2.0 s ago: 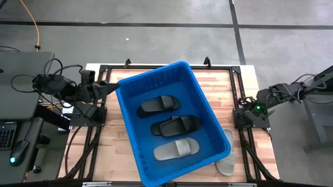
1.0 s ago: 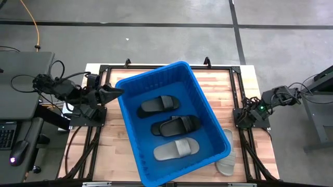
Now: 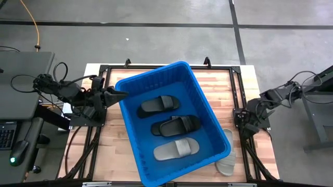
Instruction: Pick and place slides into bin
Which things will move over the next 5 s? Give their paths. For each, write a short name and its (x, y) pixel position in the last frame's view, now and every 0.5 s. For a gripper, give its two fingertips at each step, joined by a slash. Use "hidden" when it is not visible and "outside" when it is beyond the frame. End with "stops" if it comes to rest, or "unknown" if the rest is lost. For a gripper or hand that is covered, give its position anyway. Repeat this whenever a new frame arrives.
robot's left gripper: (129, 94)/(126, 96) (130, 95)/(128, 98) (133, 97)/(131, 100) (134, 99)/(133, 102) (135, 101)/(134, 105) (135, 107)/(133, 111) (134, 109)/(132, 113) (134, 111)/(132, 116) stops
robot's right gripper: (243, 142)/(242, 139) (243, 149)/(241, 144) (244, 157)/(241, 150) (251, 169)/(249, 163) (249, 177)/(247, 170) (239, 183)/(239, 172) (231, 186)/(231, 175) (225, 178)/(227, 168) (226, 171)/(229, 161) (229, 163)/(232, 154) (232, 163)/(232, 163)

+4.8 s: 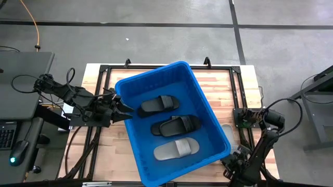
white slide sandal: (228, 146) (228, 146) (228, 146) (229, 145) (230, 143) (232, 142) (231, 142) (231, 142) (231, 142) (231, 141) (230, 138)
robot's right gripper: (232, 159)/(234, 156) (233, 168)/(233, 168) (228, 167)/(231, 160) (231, 158)/(234, 150) (233, 146)/(235, 143) (231, 156)/(231, 156) (232, 160)/(232, 160) (230, 161)/(233, 156) (231, 159)/(235, 151) (230, 155)/(232, 148) (225, 146)/(229, 141)

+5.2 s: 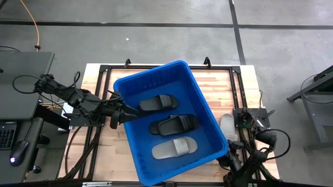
white slide sandal: (229, 137) (229, 137) (229, 138) hidden hidden (217, 180) (202, 154) (179, 133) (169, 124) (161, 117) (158, 113)
robot's left gripper: (138, 112)/(138, 118) (138, 112)/(138, 118) (141, 113)/(141, 119) (141, 113)/(141, 120) (141, 117)/(140, 123) (139, 124)/(137, 130) (141, 121)/(137, 127) (142, 113)/(136, 119) (143, 111)/(138, 119) (142, 112)/(139, 117) (138, 116)/(137, 118)
robot's right gripper: (225, 145)/(229, 140) (225, 144)/(227, 140) (229, 143)/(229, 143) (233, 160)/(233, 160) (240, 185)/(240, 185) (236, 185)/(236, 185) (215, 147)/(215, 147) (192, 126)/(192, 126) (183, 113)/(183, 113) (175, 111)/(175, 111) (177, 111)/(178, 110)

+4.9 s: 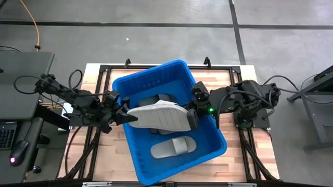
white slide sandal: (160, 116) (151, 101) (152, 99) (157, 92) (157, 100) (157, 105) (159, 114) (163, 117) (164, 117) (174, 120) (178, 125)
robot's left gripper: (139, 117)/(138, 118) (133, 109)/(132, 110) (135, 105)/(135, 106) (141, 97)/(141, 99) (138, 107)/(138, 109) (137, 113)/(137, 115) (139, 119)/(139, 120) (144, 123)/(144, 125) (145, 121)/(145, 123) (135, 113)/(137, 121) (126, 101)/(133, 111)
robot's right gripper: (175, 110)/(175, 110) (196, 112)/(200, 108) (196, 110)/(201, 106) (198, 110)/(202, 108) (193, 108)/(197, 107) (198, 100)/(196, 103) (194, 102)/(191, 107) (191, 104)/(187, 111) (181, 116)/(181, 117) (186, 120)/(186, 120) (200, 122)/(200, 122)

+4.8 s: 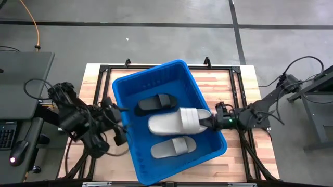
white slide sandal: (180, 122) (175, 129) (169, 136) (166, 143) (167, 145) (167, 147) (167, 148) (167, 149) stops
white slide sandal: (173, 148) (173, 148) (173, 148) (173, 148) (173, 148) (172, 148) (170, 149) (168, 150) stops
robot's left gripper: (131, 110)/(136, 121) (120, 91)/(127, 98) (109, 80)/(112, 86) (109, 79)/(111, 88) (109, 79)/(111, 89) (109, 78)/(111, 89) stops
robot's right gripper: (196, 121)/(196, 121) (196, 117)/(196, 117) (179, 131)/(179, 131) (175, 139)/(175, 139) (173, 138)/(173, 138) (173, 142)/(173, 142) (178, 142)/(180, 142) (176, 145)/(184, 144) (175, 146)/(186, 144) (182, 147)/(193, 145) (171, 138)/(181, 135)

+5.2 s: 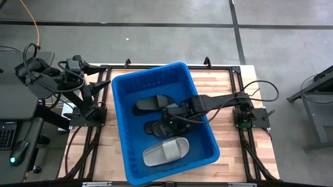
robot's left gripper: (107, 70)/(111, 82) (113, 92)/(109, 107) (105, 102)/(94, 115) (99, 101)/(87, 113) (102, 100)/(90, 108) (97, 122)/(83, 131) (82, 125)/(67, 131) (91, 127)/(76, 135) (95, 138)/(82, 145) (111, 132)/(100, 141) (114, 130)/(104, 140)
robot's right gripper: (168, 134)/(177, 130) (139, 122)/(144, 114) (152, 110)/(152, 101) (206, 106)/(198, 98) (232, 97)/(221, 89) (231, 120)/(219, 111) (250, 126)/(236, 117) (252, 125)/(238, 116) (249, 125)/(236, 117) (243, 128)/(230, 119) (237, 130)/(224, 122)

